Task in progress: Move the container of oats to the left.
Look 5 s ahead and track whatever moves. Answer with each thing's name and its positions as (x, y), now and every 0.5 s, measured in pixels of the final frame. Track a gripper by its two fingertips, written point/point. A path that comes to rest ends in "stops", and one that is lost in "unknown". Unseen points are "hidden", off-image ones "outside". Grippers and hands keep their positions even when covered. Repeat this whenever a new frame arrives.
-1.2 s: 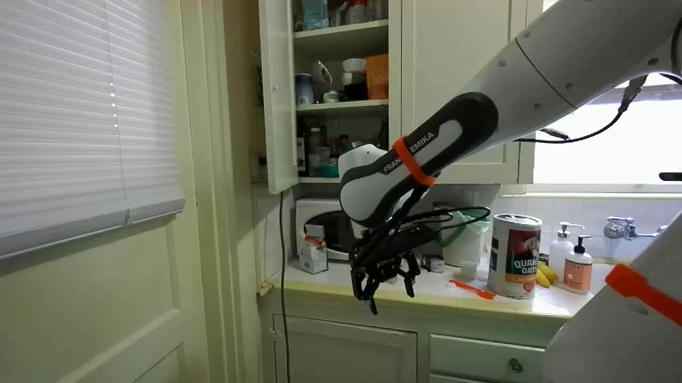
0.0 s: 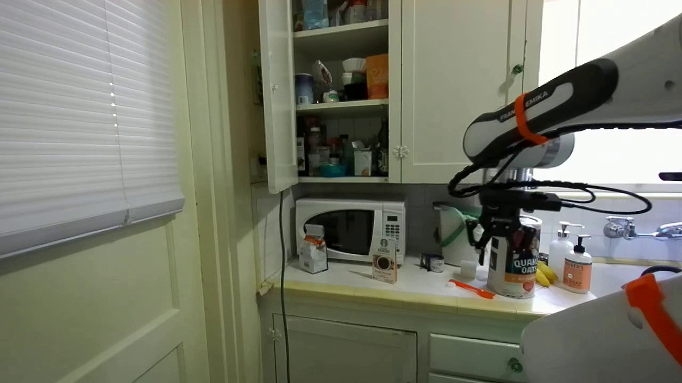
Quaker Oats canister: (514, 256) (514, 256) (514, 256) (514, 256) (514, 256) (514, 256) (513, 256) (512, 256) (510, 256) (503, 256) (497, 256)
gripper: (508, 268)/(482, 265) (540, 240)/(538, 239) (538, 237)/(538, 237) (560, 234)/(560, 233) (576, 240)/(576, 240) (570, 236)/(570, 236) (549, 231)/(549, 231) (543, 235)/(543, 235) (532, 236)/(532, 235) (526, 238)/(526, 238) (520, 238)/(520, 238)

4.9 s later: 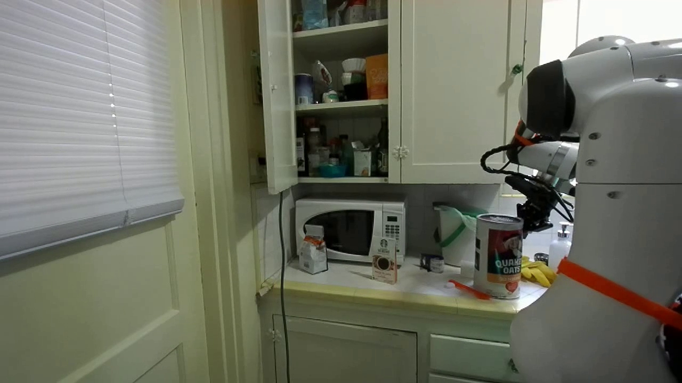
Quaker Oats canister: (498, 256) (496, 257) (495, 257) (493, 257) (491, 257) (483, 257) (474, 256) (464, 256) (452, 255) stops
orange plastic utensil: (469, 289) (467, 289) (466, 289) (465, 289) (462, 289) (456, 288) (450, 287) (441, 286) (429, 284) stops
gripper: (522, 238)/(522, 238) (515, 238)/(515, 238) (529, 250)/(529, 250) (524, 265)/(524, 265) (517, 268)/(517, 267) (510, 268)/(510, 268) (503, 265)/(503, 265) (490, 263)/(490, 263) (476, 261)/(476, 261) (493, 263)/(493, 263) (567, 269)/(567, 268)

